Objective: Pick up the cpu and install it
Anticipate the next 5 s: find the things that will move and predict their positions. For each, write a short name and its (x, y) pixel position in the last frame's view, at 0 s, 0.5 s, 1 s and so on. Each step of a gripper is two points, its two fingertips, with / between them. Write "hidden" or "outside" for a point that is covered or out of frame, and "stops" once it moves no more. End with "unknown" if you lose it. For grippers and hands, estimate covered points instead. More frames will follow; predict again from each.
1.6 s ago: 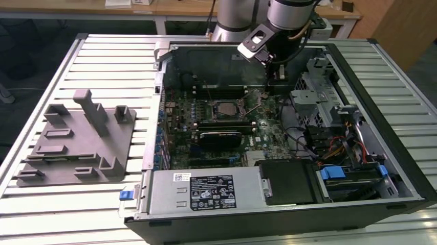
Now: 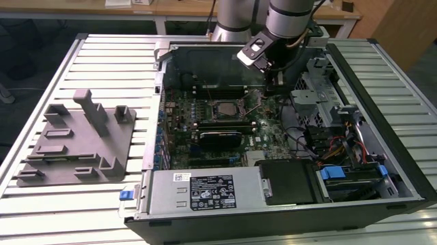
metal CPU socket cover: (252, 102) (251, 102) (251, 102) (250, 102) (249, 101) (246, 101) (243, 101) (240, 101) (236, 101) stops
gripper: (267, 96)/(267, 96) (267, 98)/(266, 98) (266, 99)/(266, 99) (266, 99)/(266, 99) (262, 100)/(262, 99) (257, 100)/(257, 100) (250, 100)/(250, 100) (243, 100)/(243, 100) (242, 100)/(242, 100) stops

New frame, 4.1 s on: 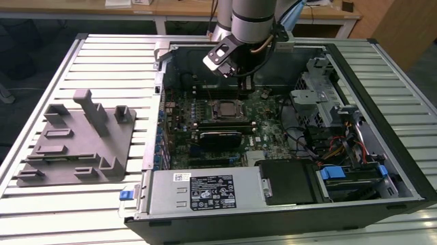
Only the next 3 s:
metal CPU socket cover: (236, 101) (235, 102) (235, 102) (234, 102) (231, 103) (229, 106) (227, 107)
gripper: (242, 100)/(242, 100) (241, 100)/(241, 100) (239, 101)/(239, 100) (239, 101)/(239, 100) (237, 101)/(237, 101) (235, 101)/(235, 101) (232, 102)/(232, 102)

